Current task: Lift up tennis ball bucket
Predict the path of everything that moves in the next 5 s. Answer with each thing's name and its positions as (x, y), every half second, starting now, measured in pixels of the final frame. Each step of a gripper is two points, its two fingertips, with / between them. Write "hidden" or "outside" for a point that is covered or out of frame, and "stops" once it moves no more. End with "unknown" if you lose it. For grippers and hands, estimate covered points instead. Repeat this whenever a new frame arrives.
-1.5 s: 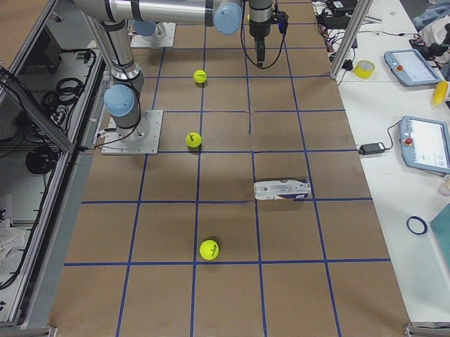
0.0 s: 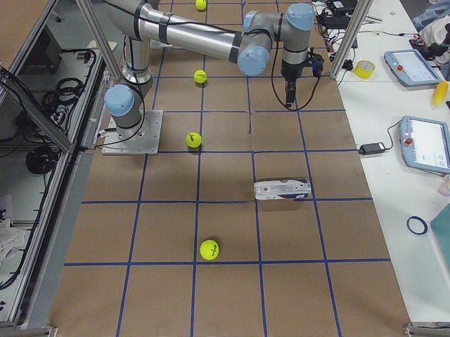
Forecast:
clear tennis ball can with white label: (282, 190) (282, 190) (282, 190) (282, 190) (282, 188) (284, 178) (286, 167) (288, 145) (287, 107) (278, 85) (269, 64)
left gripper: (289, 107)/(289, 103) (298, 140)/(297, 133) (307, 172)/(306, 162) (313, 198)/(311, 185) (310, 197)/(309, 184) (312, 184)/(310, 172) (315, 171)/(312, 160) (316, 144)/(311, 135) (310, 100)/(304, 94) (293, 74)/(284, 70) (276, 48)/(265, 48)

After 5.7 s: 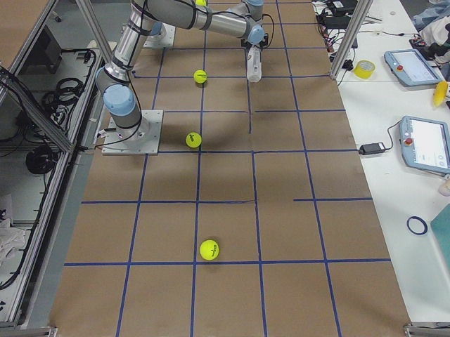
clear tennis ball can with white label: (254, 64) (255, 64) (256, 63) (257, 63) (257, 63) (257, 63) (257, 63) (257, 63) (257, 63) (258, 62) (266, 53)
left gripper: (259, 48)/(248, 48) (262, 44)/(249, 44) (265, 40)/(250, 39) (266, 41)/(250, 39) (264, 47)/(248, 41) (263, 53)/(247, 44) (260, 50)/(255, 44) (256, 51)/(254, 46) (252, 53)/(251, 48) (249, 54)/(249, 51) (248, 55)/(248, 52)
right gripper: outside outside outside outside outside outside outside outside outside (252, 46)/(259, 46) (259, 37)/(268, 37)

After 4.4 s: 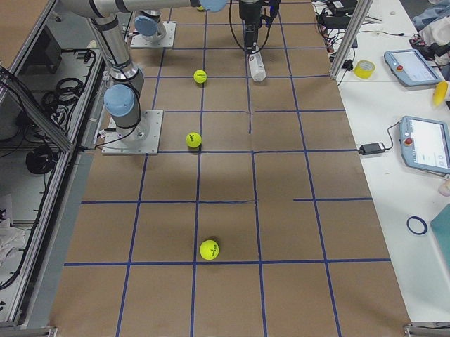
clear tennis ball can with white label: (257, 63) (265, 54) (272, 46) (275, 41) (272, 39) (269, 38) (271, 41) stops
right gripper: (250, 48)/(258, 48) (258, 39)/(266, 38) (266, 30)/(274, 29) (270, 25)/(278, 24) (269, 23)/(277, 23) (268, 22)/(276, 23) (269, 24)/(278, 25) (270, 26)/(280, 26) (267, 20)/(278, 20) (265, 18)/(278, 17) outside

